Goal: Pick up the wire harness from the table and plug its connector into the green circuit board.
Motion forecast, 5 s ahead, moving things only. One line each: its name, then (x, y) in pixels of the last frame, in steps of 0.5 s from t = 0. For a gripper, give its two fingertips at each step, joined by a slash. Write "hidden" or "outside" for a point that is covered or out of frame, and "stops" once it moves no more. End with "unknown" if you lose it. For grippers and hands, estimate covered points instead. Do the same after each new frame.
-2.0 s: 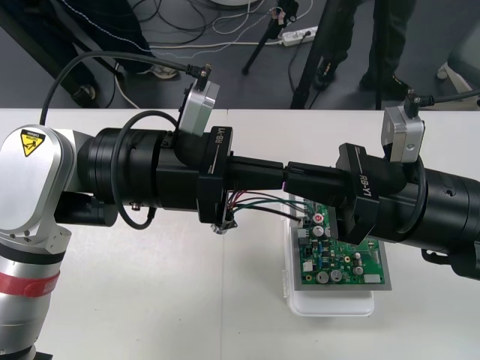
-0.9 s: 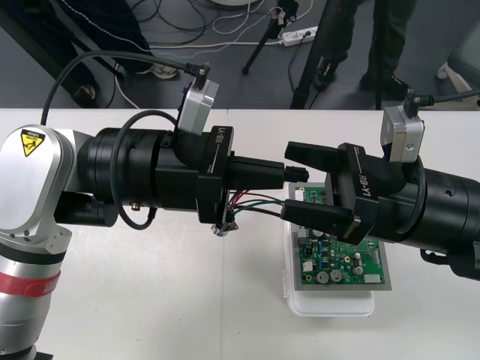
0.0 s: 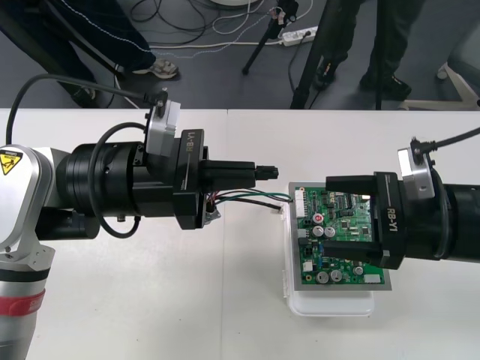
wire harness: (244, 193) (231, 204) (218, 215) (205, 227) (218, 231) (230, 235) (241, 236) (252, 236) (257, 239) (261, 241) (263, 239)
robot's left gripper: (252, 181)/(252, 179) (223, 196)/(223, 194) (208, 206)/(208, 204) (202, 221)/(202, 219) (211, 234)/(211, 232) (229, 234)/(229, 232) (239, 237)/(239, 235) (251, 236)/(251, 234) (259, 240)/(260, 238) (265, 244)/(265, 242) (267, 241)/(267, 239)
robot's right gripper: (321, 240)/(323, 184) (380, 262)/(374, 204) (442, 263)/(428, 206) (462, 266)/(448, 213) (447, 255)/(437, 205) (421, 254)/(415, 207) (409, 254)/(402, 208) (389, 250)/(382, 204) (382, 249)/(376, 203) stops

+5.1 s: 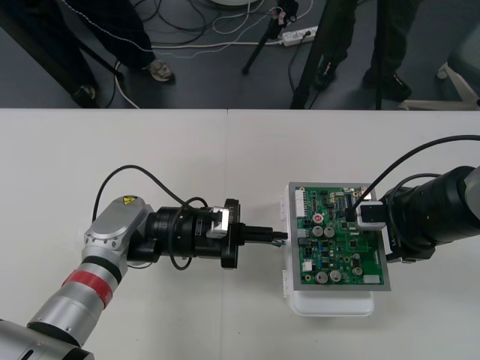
robot's left gripper: (268, 241)/(268, 239) (272, 245)/(272, 244) (273, 246)/(273, 244) (275, 245)/(275, 243) (280, 246)/(280, 244) stops

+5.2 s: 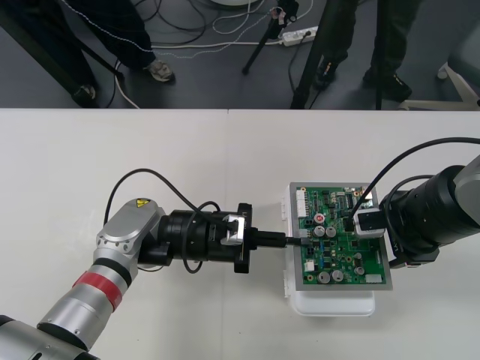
robot's left gripper: (280, 246)/(280, 244) (287, 247)/(287, 246) (287, 247)/(287, 246) (287, 247)/(287, 246) (274, 258)/(274, 224) (224, 260)/(222, 210) (171, 269)/(172, 215) (126, 277)/(135, 217) (93, 265)/(102, 204) (83, 248)/(93, 186) (80, 245)/(91, 181)
robot's right gripper: (388, 258)/(376, 212) (388, 258)/(376, 212) (388, 259)/(376, 213) (391, 256)/(379, 211) (390, 257)/(378, 211) (392, 256)/(380, 210) (425, 251)/(411, 201) (443, 256)/(433, 200) (454, 257)/(441, 199) (453, 243)/(438, 183) (452, 253)/(434, 190)

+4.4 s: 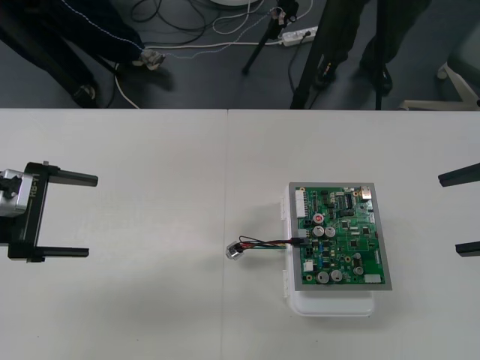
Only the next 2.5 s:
robot's right gripper: (453, 243)/(439, 183) (451, 251)/(434, 188) (453, 259)/(434, 195) stops

